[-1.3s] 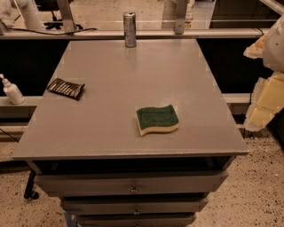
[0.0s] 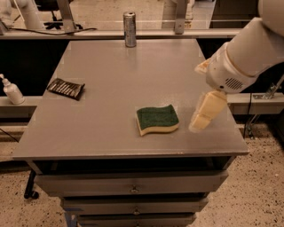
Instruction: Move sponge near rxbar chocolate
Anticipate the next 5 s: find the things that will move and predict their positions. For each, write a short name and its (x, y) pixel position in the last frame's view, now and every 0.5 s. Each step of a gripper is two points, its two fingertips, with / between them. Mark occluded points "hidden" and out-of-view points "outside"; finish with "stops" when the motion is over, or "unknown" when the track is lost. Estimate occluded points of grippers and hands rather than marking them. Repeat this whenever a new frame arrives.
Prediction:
green and yellow sponge: (158, 120) (158, 120) (158, 120) (156, 115) (154, 105) (130, 95) (99, 94) (86, 93) (85, 92) (93, 91) (99, 88)
robot gripper with yellow fingers: (193, 129)/(196, 69) (178, 134)/(182, 81) (163, 138)/(169, 93) (159, 125)/(163, 100) (156, 114)/(161, 91) (132, 105)/(138, 83) (99, 104)/(106, 83) (87, 102)/(93, 82) (86, 100)/(92, 80) (94, 99)/(99, 79) (100, 97)/(106, 77)

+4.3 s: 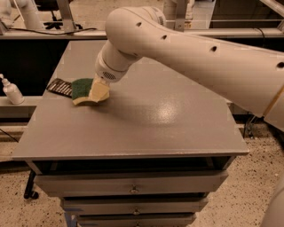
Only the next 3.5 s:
green and yellow sponge: (91, 92) (97, 89) (100, 89) (100, 88) stops
robot gripper with yellow fingers: (92, 99)/(97, 80) (98, 97)/(104, 78) (101, 97)/(106, 78) (102, 97)/(107, 77) (101, 100)/(107, 74) (101, 106)/(109, 70) (112, 104)/(119, 62) (122, 101)/(129, 57)

